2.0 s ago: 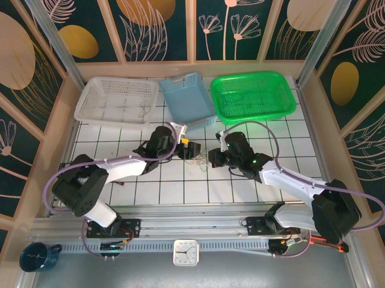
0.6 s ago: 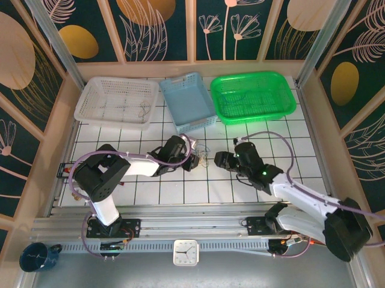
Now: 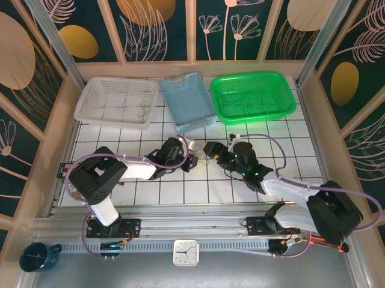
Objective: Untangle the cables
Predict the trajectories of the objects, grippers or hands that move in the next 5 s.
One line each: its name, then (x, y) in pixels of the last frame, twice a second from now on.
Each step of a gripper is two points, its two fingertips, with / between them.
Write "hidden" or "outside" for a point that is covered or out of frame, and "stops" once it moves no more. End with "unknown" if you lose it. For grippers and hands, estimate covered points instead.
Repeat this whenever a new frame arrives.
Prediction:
blue cable: (202, 151) (201, 151) (200, 150) (200, 148) (200, 145) (199, 141) (199, 136) (198, 132) (215, 109) (236, 80) (257, 52)
tangle of white and yellow cables: (197, 158) (197, 158) (197, 158) (197, 158) (196, 158) (195, 158) (195, 159) (194, 159) (193, 161) (192, 162) (191, 164)
robot's left gripper: (195, 158)/(197, 159) (196, 156)/(198, 157) (195, 157)/(195, 157) (195, 158)/(195, 158) (195, 157)/(195, 157) (189, 152)/(199, 157) (191, 141)/(203, 148) (198, 141)/(203, 145) (193, 151)/(198, 155) (191, 157)/(196, 160) (191, 157)/(196, 160)
robot's right gripper: (204, 146)/(212, 153) (197, 143)/(202, 151) (196, 141)/(199, 149) (203, 135)/(204, 142) (203, 135)/(203, 135) (202, 124)/(202, 124) (197, 128)/(197, 128) (196, 124)/(196, 124) (210, 100)/(210, 100) (231, 70)/(231, 70) (255, 44)/(255, 44)

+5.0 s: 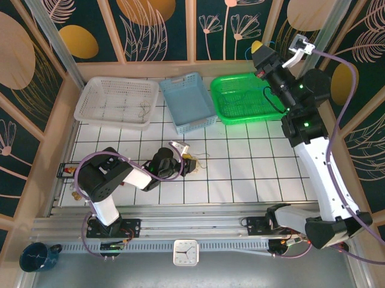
blue cable: (257, 52) (252, 66) (247, 81) (242, 95) (234, 104) (232, 107) stops
robot's left gripper: (191, 157)/(196, 160) (191, 145)/(205, 152) (190, 132)/(205, 137) (190, 99)/(204, 99) (198, 90)/(208, 87) (200, 83)/(209, 74) (199, 70)/(208, 57) (199, 69)/(207, 56) (195, 74)/(201, 60) (190, 71)/(195, 57) (189, 74)/(194, 60)
robot's right gripper: (255, 44)/(255, 44) (261, 40)/(261, 40) (255, 43)/(255, 43) (248, 67)/(248, 67) (243, 76)/(253, 84) (243, 71)/(254, 78) (240, 92)/(251, 98) (203, 111)/(214, 114) (184, 129)/(194, 129) (180, 147)/(190, 143) (180, 151)/(190, 145)

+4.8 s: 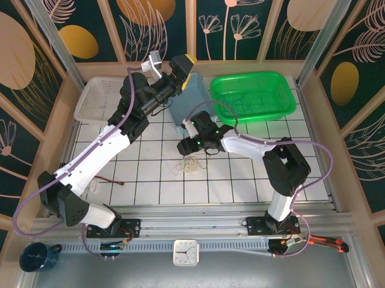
yellow cable: (188, 158) (188, 158) (188, 157) (190, 156) (191, 154) (191, 146) (189, 133) (187, 121) (190, 106) (193, 102) (194, 105)
robot's left gripper: (189, 72)/(194, 58) (187, 80)/(192, 66) (184, 92)/(190, 79) (176, 105)/(183, 94) (161, 132)/(173, 126) (168, 139)/(183, 139) (183, 140)/(196, 142) (187, 144)/(199, 146) (185, 142)/(197, 145) (174, 134)/(187, 132) (170, 133)/(183, 128)
robot's right gripper: (180, 149)/(191, 143) (178, 154)/(188, 148) (180, 154)/(188, 149) (184, 149)/(184, 149) (193, 141)/(194, 141) (197, 128)/(198, 128) (195, 115)/(195, 115) (195, 98)/(195, 98) (209, 81)/(209, 81) (204, 76)/(205, 77) (191, 83)/(199, 85)

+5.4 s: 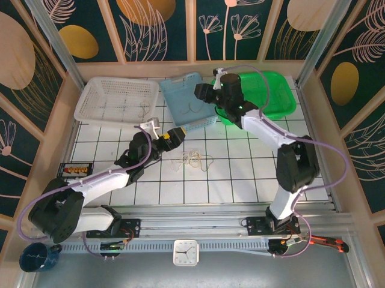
yellow cable: (205, 163) (205, 163) (205, 163) (205, 163) (205, 163) (205, 163) (205, 163) (205, 163) (204, 160) (202, 154) (203, 143)
robot's left gripper: (170, 134)/(183, 130) (171, 138)/(186, 135) (174, 141)/(189, 138) (175, 141)/(189, 138) (175, 141)/(189, 138) (176, 141)/(190, 138) (176, 141)/(190, 138) (176, 141)/(190, 138) (176, 141)/(190, 138) (176, 141)/(190, 138) (181, 140)/(194, 140)
robot's right gripper: (196, 88)/(204, 89) (198, 135)/(206, 135) (207, 163)/(216, 164) (207, 165)/(215, 166) (214, 160)/(214, 160) (212, 155)/(219, 155) (207, 154)/(217, 151) (205, 157)/(215, 154) (206, 151)/(210, 150) (209, 142)/(209, 142) (210, 130)/(210, 130)

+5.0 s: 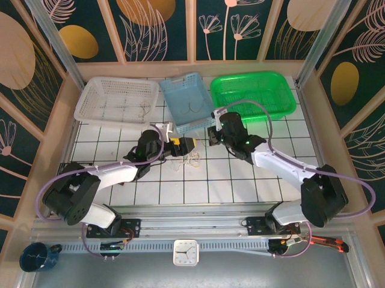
yellow cable: (203, 143) (202, 132) (202, 130) (202, 130) (204, 130) (204, 120) (198, 101) (193, 101) (190, 106) (187, 110) (187, 110)
robot's left gripper: (181, 140)/(194, 140) (181, 135)/(193, 135) (188, 119)/(196, 118) (194, 119)/(200, 117) (199, 117)/(199, 117) (198, 100)/(198, 100) (195, 81)/(195, 81) (188, 76)/(188, 76) (174, 78)/(190, 77) (175, 80)/(192, 79) (166, 124)/(180, 121)
robot's right gripper: (210, 129)/(210, 129) (209, 120)/(209, 120) (209, 120)/(209, 120) (208, 120)/(208, 120) (210, 124)/(210, 124) (220, 129)/(221, 129) (216, 126)/(226, 129) (222, 134)/(232, 137) (222, 139)/(231, 142) (214, 146)/(225, 148) (201, 159)/(211, 158)

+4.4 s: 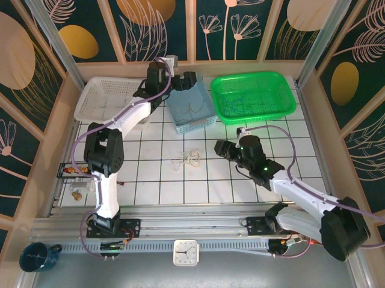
white plastic basket: (117, 103) (117, 103) (117, 103) (117, 103) (117, 103) (117, 103) (117, 103) (117, 103) (123, 102) (128, 102) (128, 102)
robot's left gripper: (176, 75)/(193, 75) (168, 119)/(182, 116) (165, 126)/(177, 122) (165, 120)/(177, 116) (165, 115)/(177, 112) (168, 93)/(181, 89) (162, 93)/(178, 88) (140, 91)/(155, 82) (154, 102)/(167, 94) (158, 86)/(173, 79) (181, 76)/(195, 72)
robot's right gripper: (217, 144)/(227, 146) (202, 156)/(213, 156) (195, 159)/(205, 159) (194, 159)/(199, 159) (204, 155)/(204, 155) (223, 128)/(231, 130) (221, 104)/(229, 107) (199, 130)/(207, 131) (203, 129)/(211, 130) (207, 113)/(215, 115) (214, 96)/(222, 99)

